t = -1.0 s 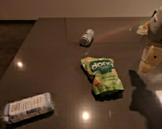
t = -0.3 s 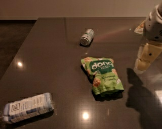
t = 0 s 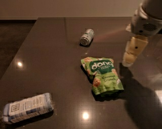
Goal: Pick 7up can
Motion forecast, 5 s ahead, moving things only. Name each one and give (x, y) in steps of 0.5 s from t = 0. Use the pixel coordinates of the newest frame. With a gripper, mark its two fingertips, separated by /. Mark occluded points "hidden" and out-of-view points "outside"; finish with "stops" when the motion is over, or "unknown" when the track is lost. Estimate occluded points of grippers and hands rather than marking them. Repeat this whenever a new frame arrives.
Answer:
robot gripper: (126, 66)/(126, 29) (106, 53)/(120, 27) (95, 44)/(119, 27) (89, 39)/(120, 27) (86, 37)/(119, 29) (83, 36)/(116, 30) (80, 35)/(113, 31) (78, 35)/(110, 33) (75, 35)/(107, 36) (75, 36)/(104, 38) (78, 37)/(99, 38)

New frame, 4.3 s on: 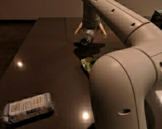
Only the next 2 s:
silver 7up can: (87, 37) (87, 37) (87, 37) (86, 35) (83, 31)
robot gripper: (75, 36)/(106, 38) (77, 37)/(101, 38) (79, 38)/(96, 38) (80, 38)/(92, 37) (76, 35)/(89, 34)

